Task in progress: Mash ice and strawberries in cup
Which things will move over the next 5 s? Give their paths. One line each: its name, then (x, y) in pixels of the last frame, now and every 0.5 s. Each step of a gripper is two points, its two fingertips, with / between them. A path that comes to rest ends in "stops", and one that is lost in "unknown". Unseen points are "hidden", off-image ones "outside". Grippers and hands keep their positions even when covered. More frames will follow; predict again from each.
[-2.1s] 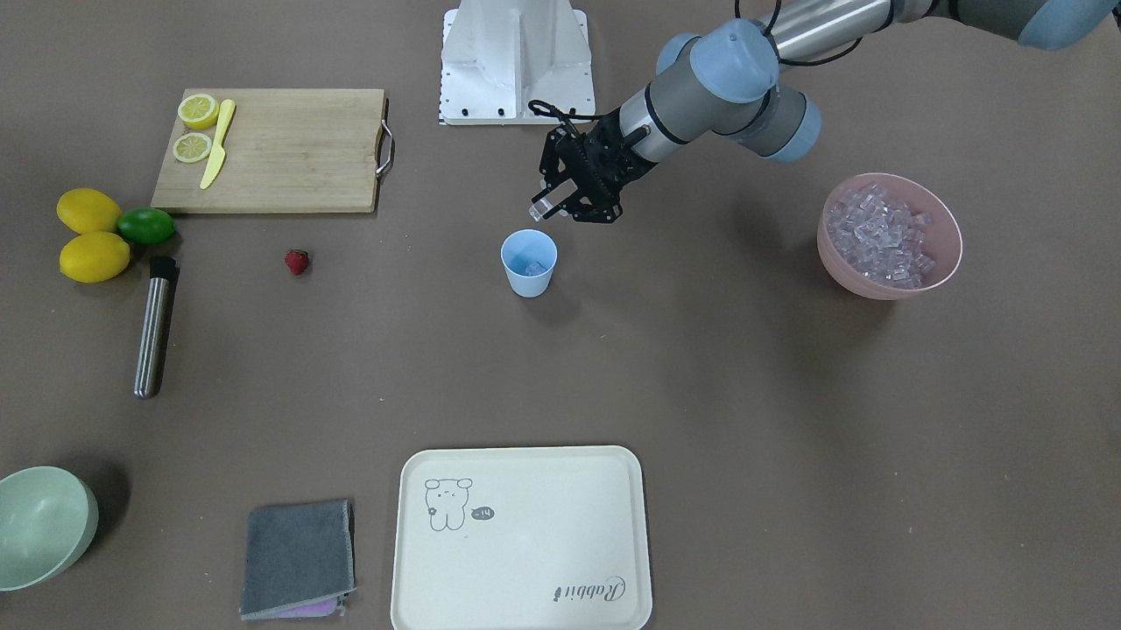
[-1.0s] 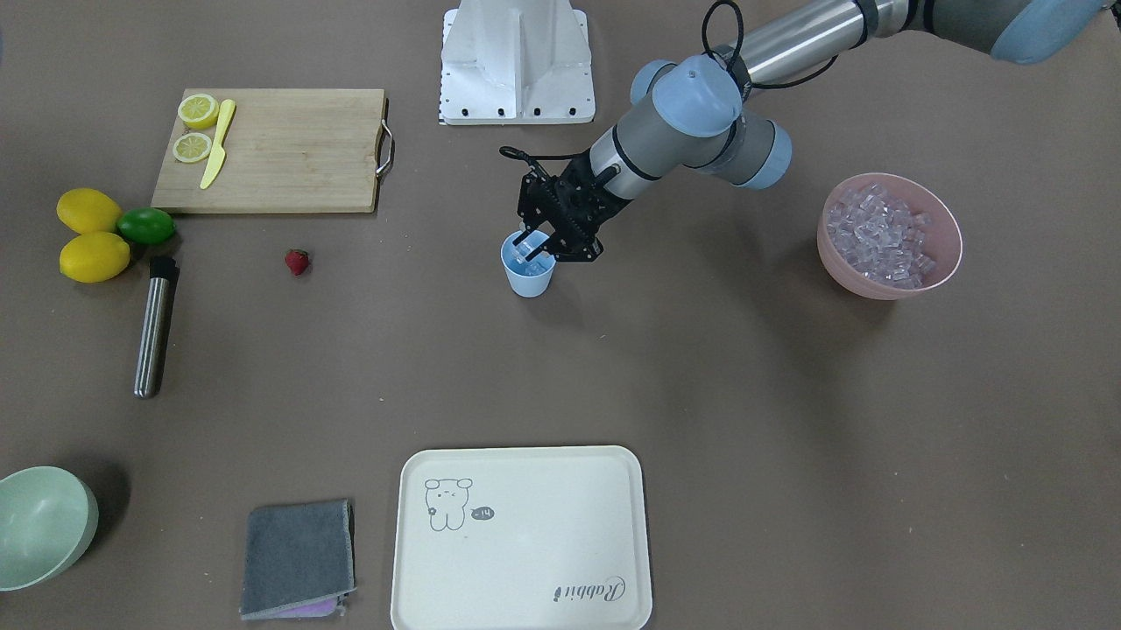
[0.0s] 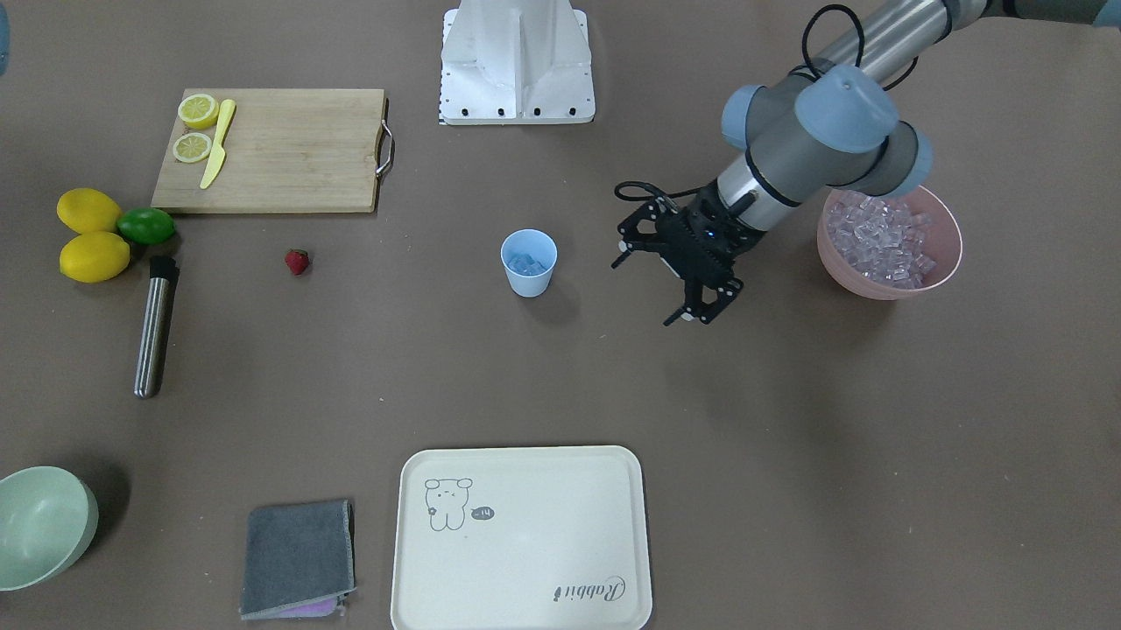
robot's left gripper: (662, 320)/(616, 268) (822, 380)/(761, 332) (1032, 424)/(947, 382) outside/(1098, 371) outside outside outside outside stops
robot's right gripper: outside outside (20, 306)/outside (61, 328)/outside (143, 340)/(57, 344) (247, 315)/(170, 319) (293, 294)/(224, 295) (316, 275)/(251, 276) (329, 265)/(267, 266) (324, 265)/(268, 265) (319, 267)/(280, 268)

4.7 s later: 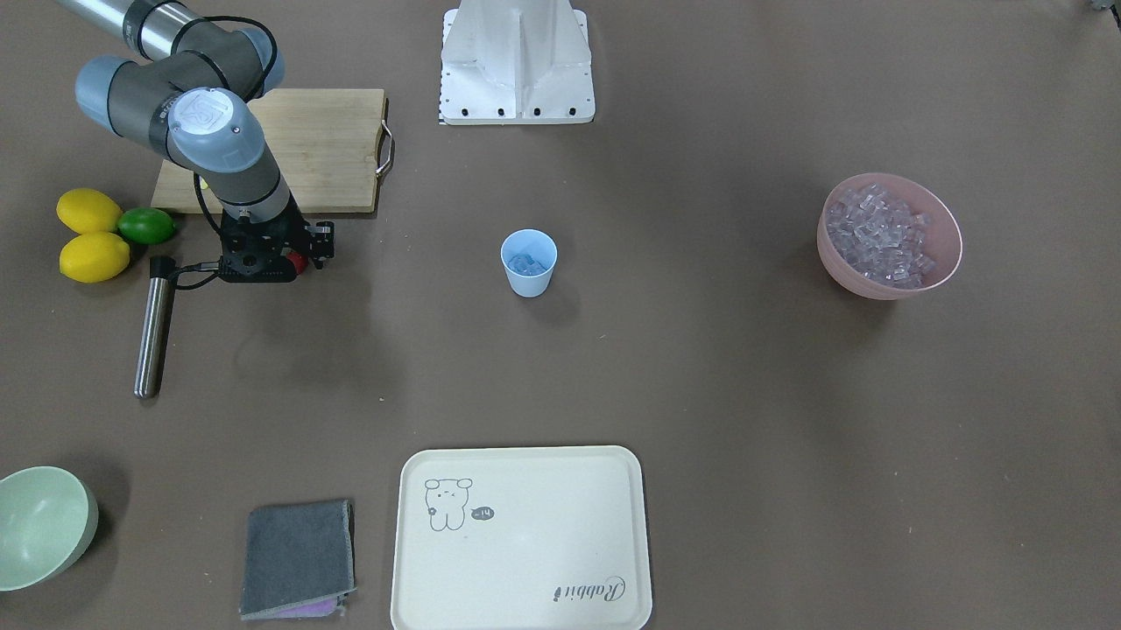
red strawberry: (298, 263) (301, 261) (306, 271) (312, 283) (342, 287) (406, 277) (471, 268) (514, 261) (521, 258) (526, 259) (527, 266)
robot's right gripper: (322, 266)/(273, 266) (318, 266)/(285, 267) (309, 274)/(287, 274) (326, 292)/(302, 295) (382, 295)/(356, 303) (447, 295)/(424, 306) (508, 269)/(487, 281) (531, 263)/(511, 274) (537, 258)/(518, 270) (543, 248)/(515, 266) (543, 245)/(486, 282)

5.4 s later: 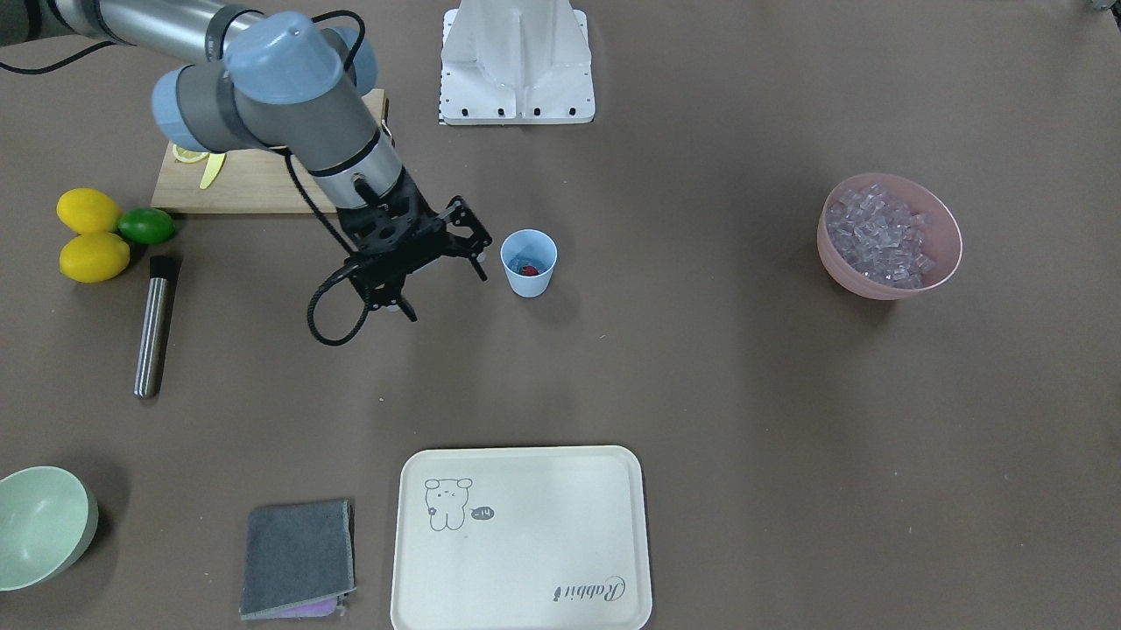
steel muddler with black tip: (154, 327) (154, 327) (154, 327) (154, 327) (154, 327) (154, 327) (154, 327) (152, 332) (147, 339) (143, 346) (175, 338)
robot's right gripper: (487, 276)/(424, 314) (371, 328)/(297, 358) (230, 365)/(151, 378) (147, 370)/(69, 374) (146, 373)/(71, 375) (171, 362)/(101, 365) (172, 360)/(103, 363) (176, 359)/(115, 361) (162, 361)/(139, 362) (152, 372)/(130, 373) (151, 384)/(127, 386)

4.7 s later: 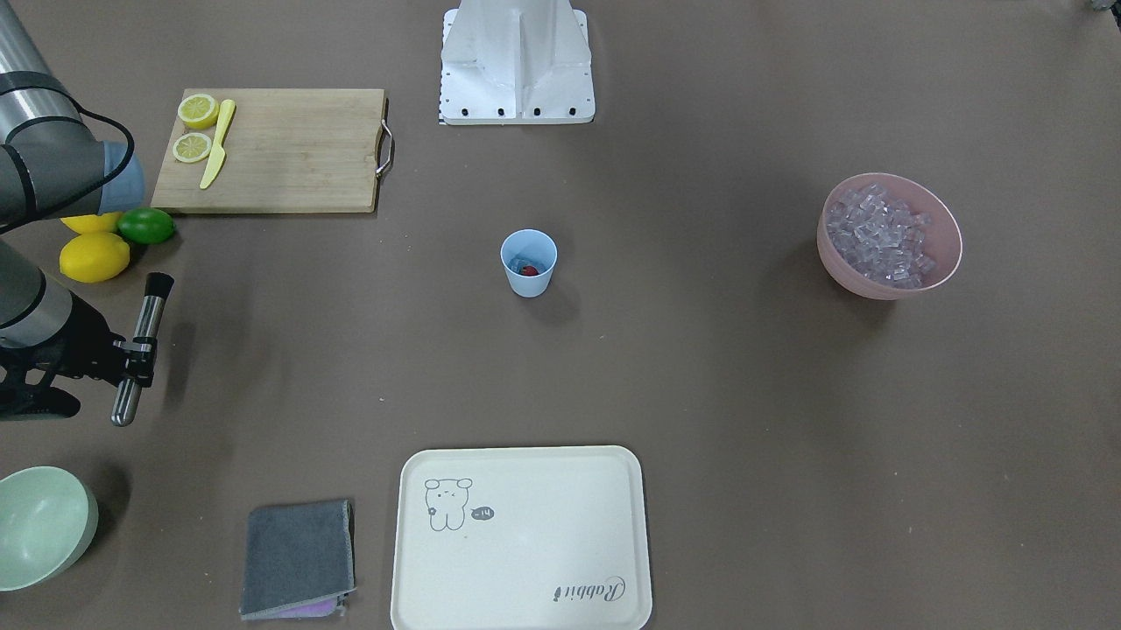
steel muddler with black tip: (142, 348) (195, 332) (248, 316) (301, 300) (396, 253) (489, 206) (494, 206) (500, 205) (507, 210) (516, 221) (525, 231)
robot's right gripper: (148, 382)/(126, 383) (159, 375)/(134, 379) (200, 352)/(172, 360) (308, 318)/(281, 331) (443, 251)/(420, 267) (507, 194)/(484, 208) (516, 184)/(493, 195) (515, 195)/(492, 204) (525, 199)/(502, 208) (544, 215)/(522, 224) (543, 224)/(522, 232)

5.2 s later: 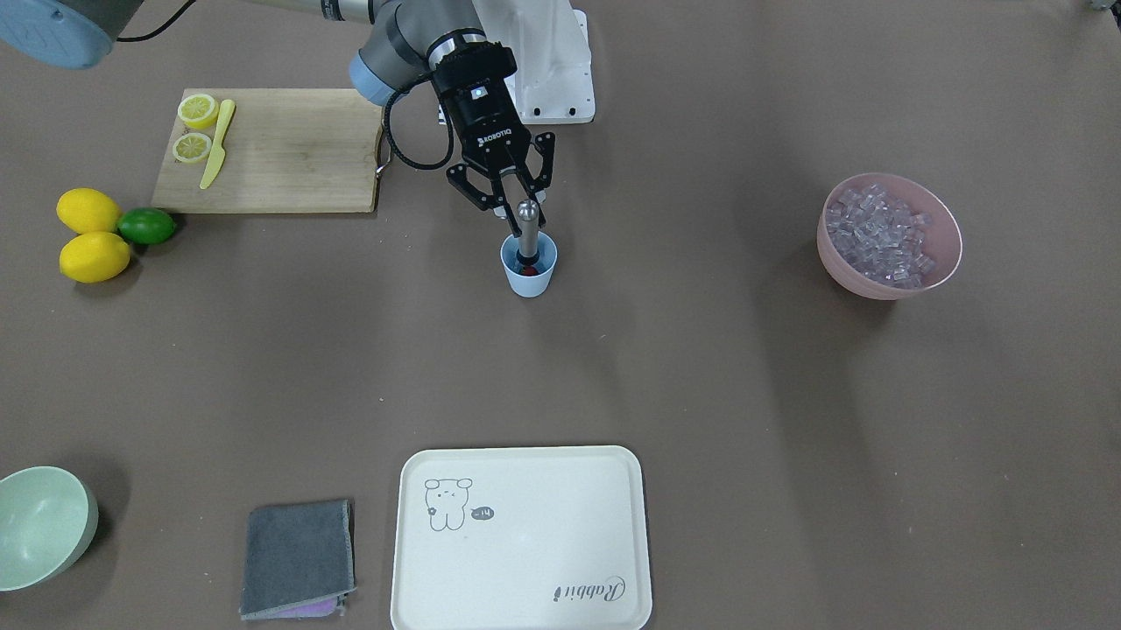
steel muddler with black tip: (529, 236) (530, 238) (532, 239) (532, 238) (532, 237) (531, 239) (531, 240) (531, 240) (531, 240) (516, 246) (496, 254)

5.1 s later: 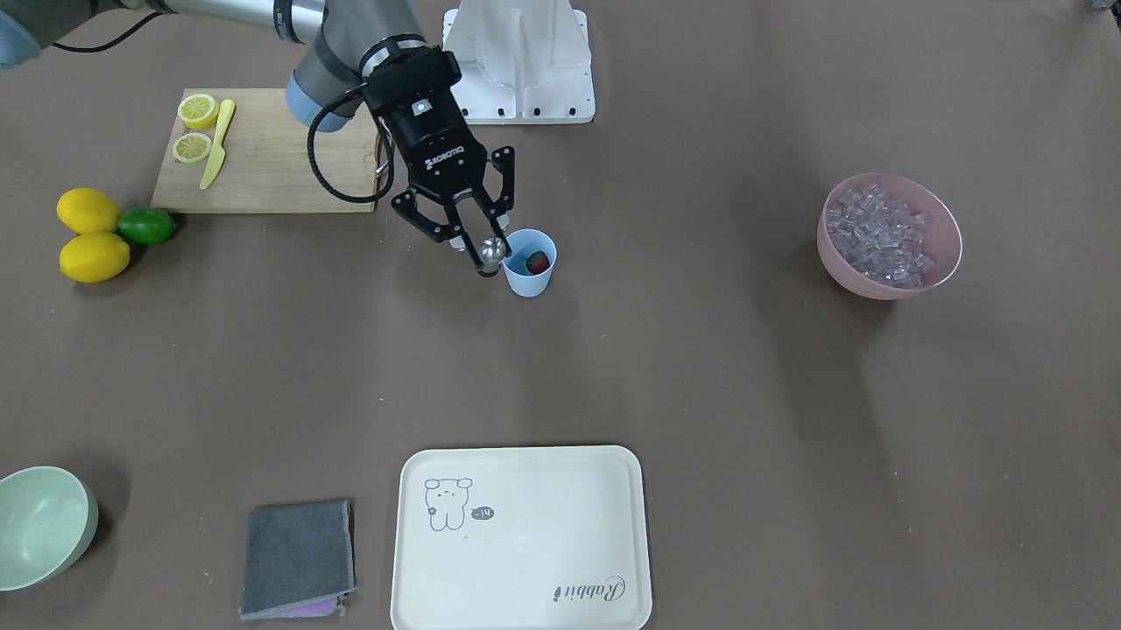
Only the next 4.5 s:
steel muddler with black tip: (492, 256) (380, 298) (268, 341) (175, 361) (137, 356) (151, 344) (165, 332) stops
robot's right gripper: (515, 252)/(492, 263) (407, 323)/(384, 335) (277, 375)/(253, 385) (166, 395)/(144, 401) (125, 397)/(103, 399) (141, 383)/(121, 384) (172, 368)/(152, 369) (167, 367)/(146, 369) (166, 369)/(138, 371) (147, 370)/(87, 374)

